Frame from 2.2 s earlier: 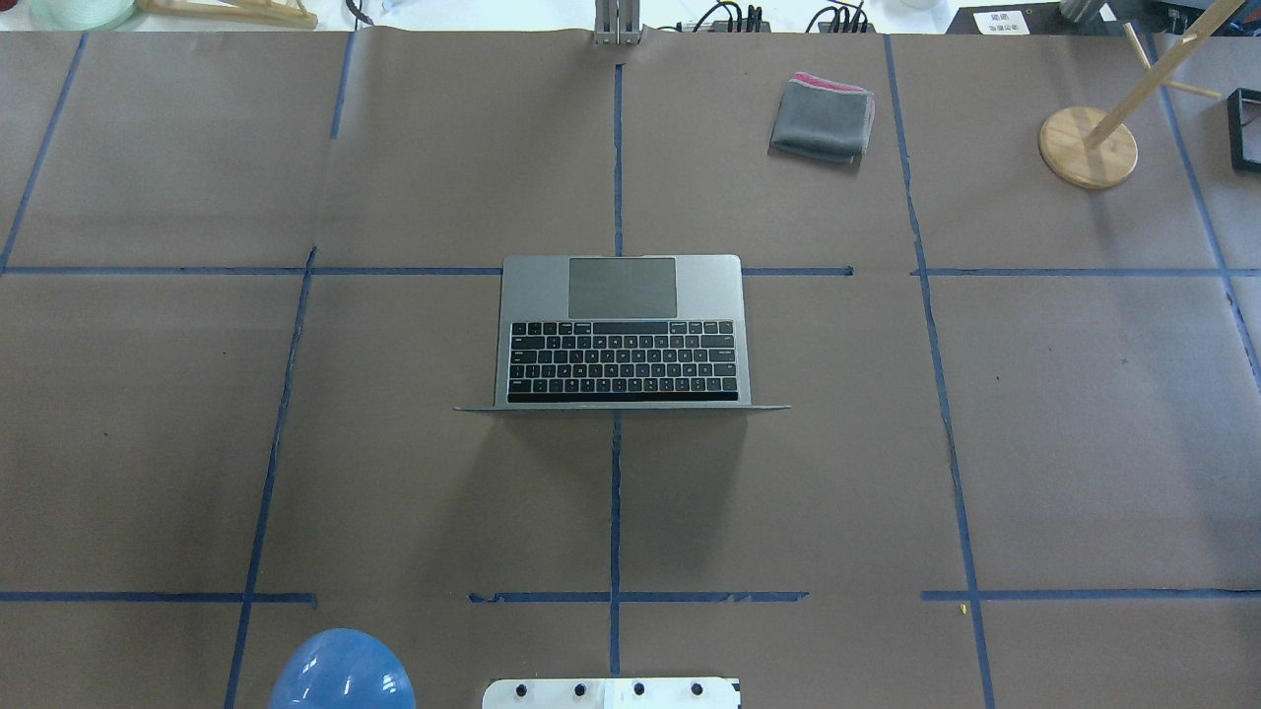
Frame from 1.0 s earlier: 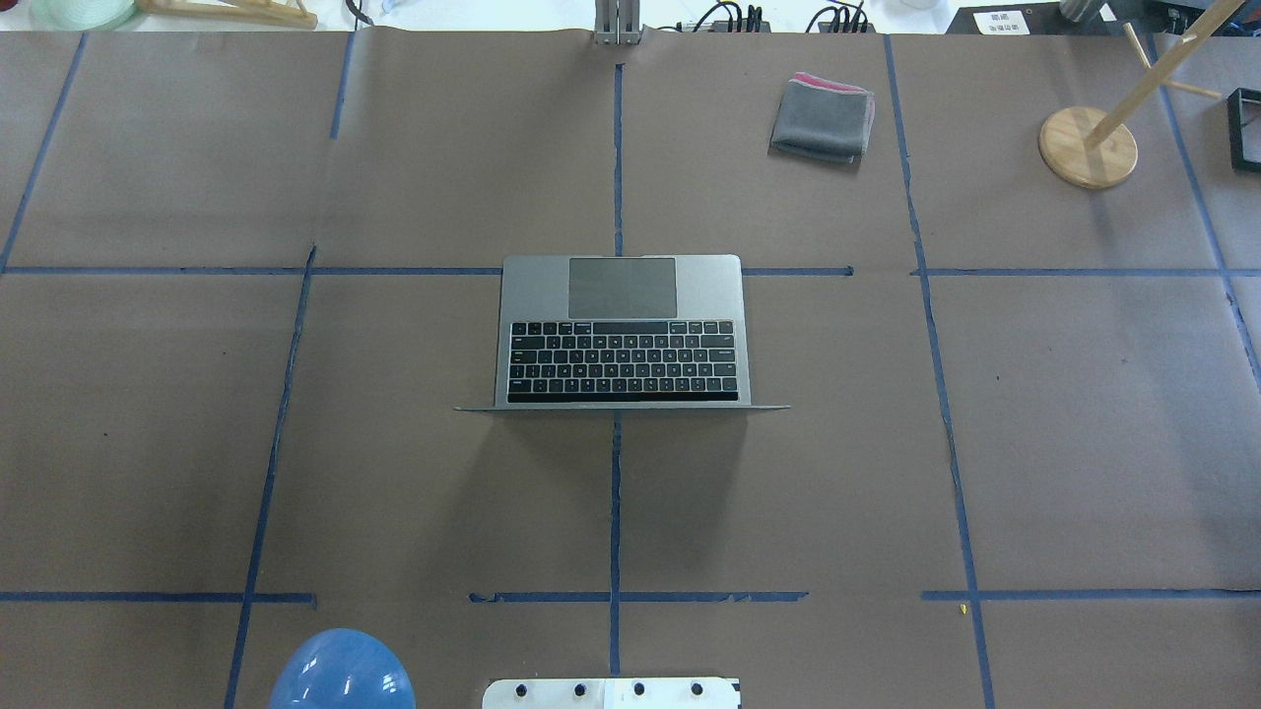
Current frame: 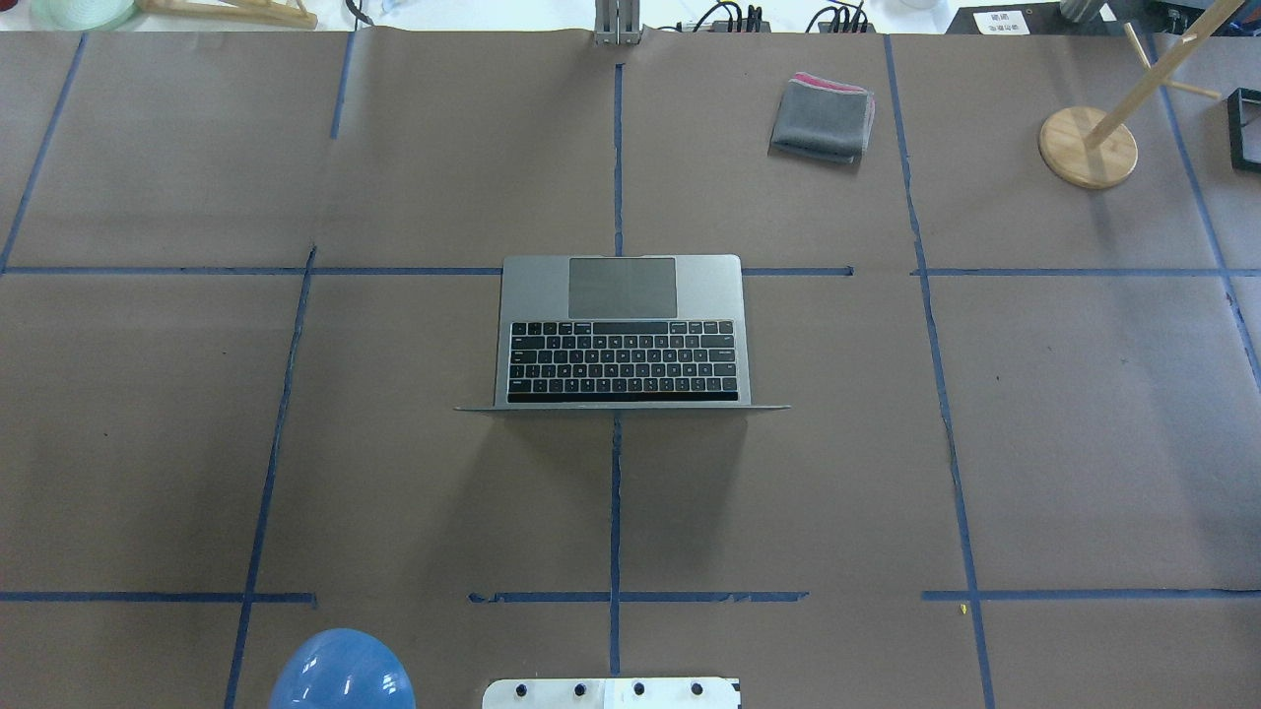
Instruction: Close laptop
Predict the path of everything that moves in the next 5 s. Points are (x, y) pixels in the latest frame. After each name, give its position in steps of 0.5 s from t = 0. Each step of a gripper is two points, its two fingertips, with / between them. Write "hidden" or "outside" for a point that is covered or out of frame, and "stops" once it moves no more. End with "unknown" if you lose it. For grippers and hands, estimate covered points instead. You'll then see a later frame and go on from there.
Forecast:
robot's left gripper: outside outside outside/(19, 215) (184, 273)/(275, 246) (368, 371)/(460, 339) (448, 426)/(497, 412) (508, 459)/(509, 459) (522, 468)/(523, 468) (543, 470)/(544, 470) (548, 462)/(549, 462) (548, 439)/(549, 439)
robot's right gripper: outside outside outside outside (1203, 267)/outside (1020, 354)/(1046, 360) (859, 489)/(859, 489) (756, 524)/(756, 524) (743, 518)/(743, 518) (719, 459)/(719, 459) (724, 398)/(724, 398)

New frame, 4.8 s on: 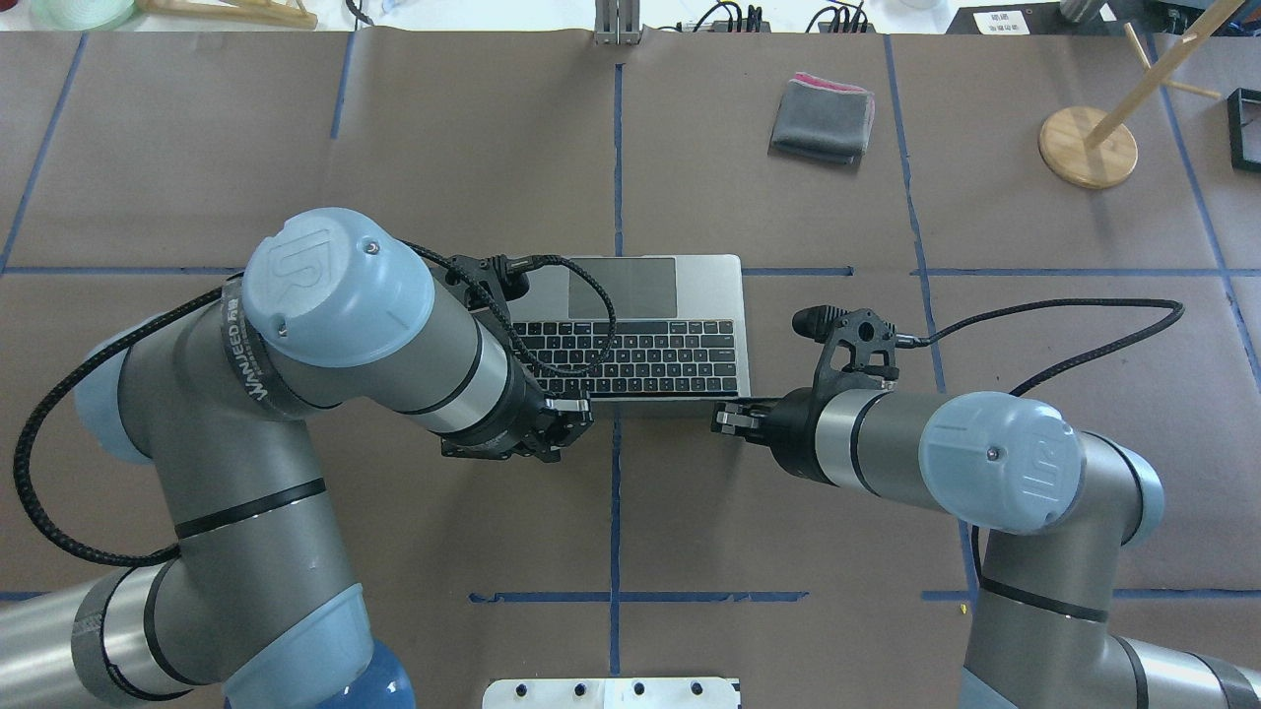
robot's left gripper: (550, 452)/(551, 452) (540, 404)/(541, 404) (543, 335)/(544, 335) (546, 317)/(547, 317) (550, 291)/(550, 291) (547, 284)/(548, 284) (547, 282)/(547, 282) (551, 275)/(551, 275) (545, 280)/(546, 279) (546, 279)/(549, 279) (497, 246)/(542, 232)
robot's right gripper: (722, 419)/(722, 419) (714, 369)/(714, 369) (717, 349)/(717, 349) (714, 308)/(714, 308) (715, 289)/(715, 289) (702, 279)/(702, 279) (696, 265)/(696, 265) (704, 240)/(704, 240) (718, 217)/(718, 217) (737, 202)/(738, 202) (799, 189)/(840, 203)

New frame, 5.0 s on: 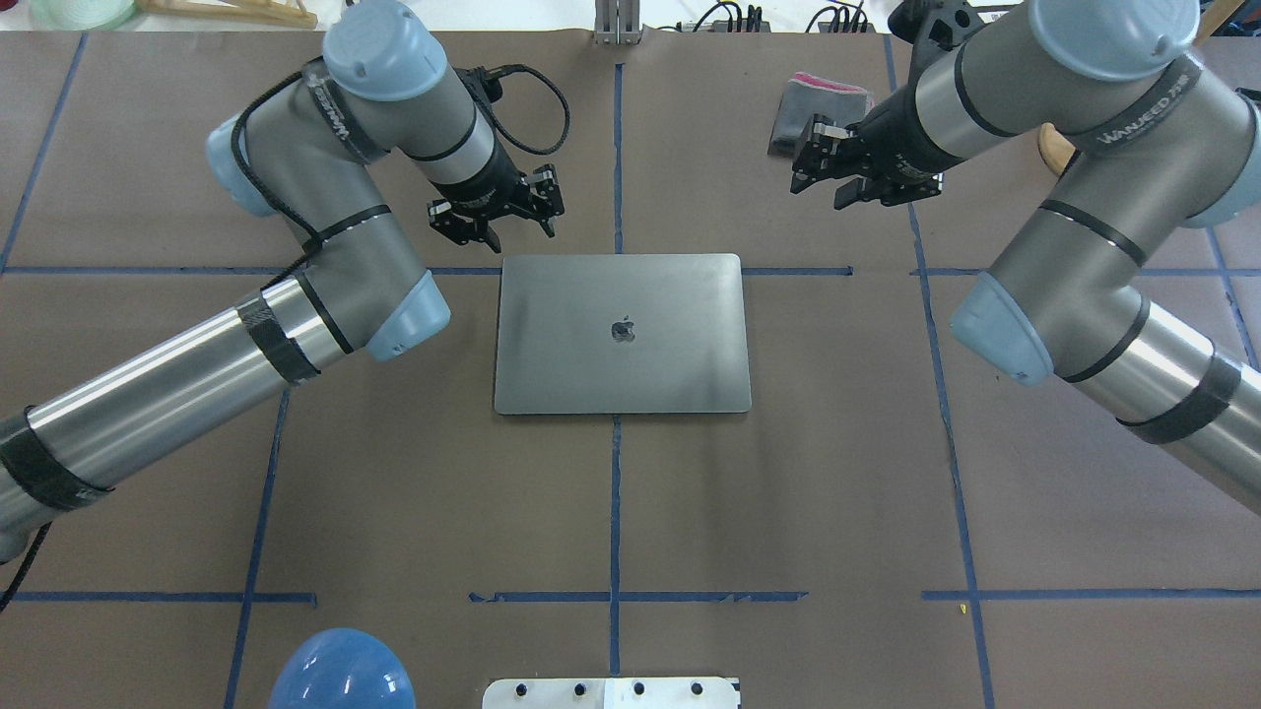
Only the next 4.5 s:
robot's left gripper: (502, 248)/(544, 236) (370, 215)/(442, 196) (159, 187)/(241, 189) outside outside outside outside stops
robot's right gripper: (796, 189)/(833, 202) (927, 239)/(1011, 239) (1184, 277)/outside outside outside outside outside outside stops

